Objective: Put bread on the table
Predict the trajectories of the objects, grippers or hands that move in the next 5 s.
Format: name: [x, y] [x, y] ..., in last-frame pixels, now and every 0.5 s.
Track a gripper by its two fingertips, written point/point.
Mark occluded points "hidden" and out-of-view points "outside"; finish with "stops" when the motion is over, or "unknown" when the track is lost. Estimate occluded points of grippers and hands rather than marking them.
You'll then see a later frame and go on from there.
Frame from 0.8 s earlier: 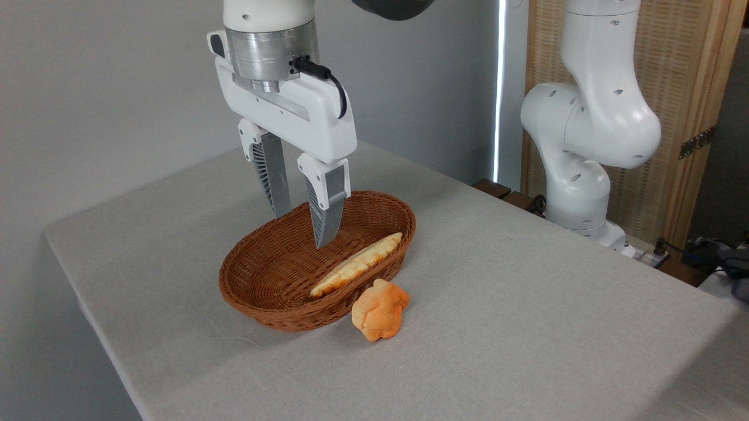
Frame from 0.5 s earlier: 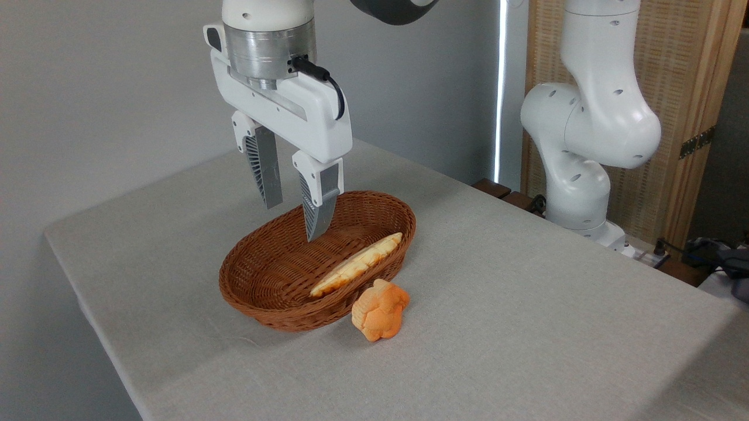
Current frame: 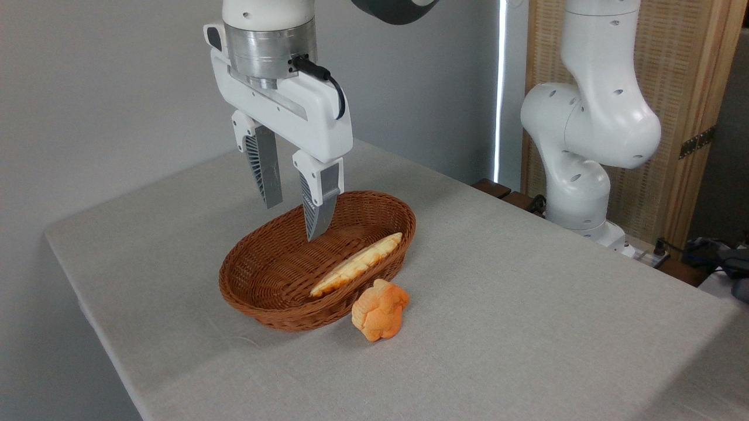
long braided bread loaf: [357, 269] [357, 269] [357, 269] [357, 269] [357, 269] [356, 269] [355, 266] [353, 263] [347, 258] [342, 249] [365, 245]
robot gripper: [274, 206]/[315, 240] [305, 207]/[337, 239] [331, 218]/[353, 247] [342, 238]/[358, 263] [346, 250]/[356, 271] [347, 256]/[355, 273] [349, 260]/[354, 270] [347, 258]/[350, 265] [339, 250]/[343, 257] [333, 240]/[336, 248] [355, 234]/[358, 241]

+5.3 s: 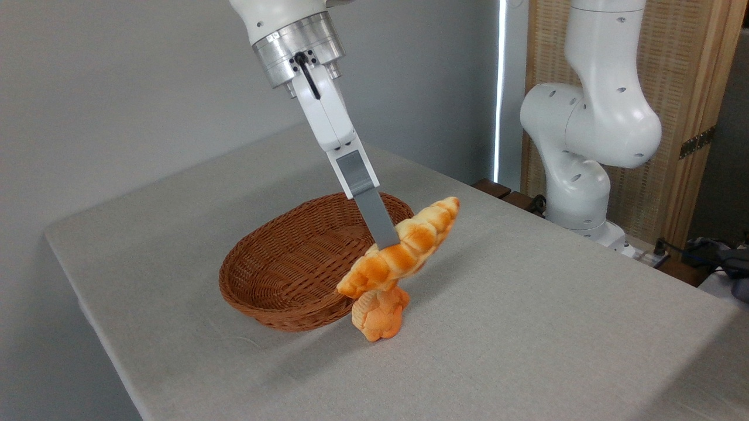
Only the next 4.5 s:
long braided bread loaf: [399, 250] [433, 249] [443, 251] [459, 287] [496, 418] stops
robot gripper: [385, 239]/[389, 246] [415, 236]/[418, 244] [425, 238]/[427, 246] [431, 239]/[433, 249] [428, 233]/[433, 252] [398, 225]/[421, 247] [332, 213]/[375, 232] [296, 208]/[340, 235] [281, 209]/[326, 239] [283, 212]/[325, 241]

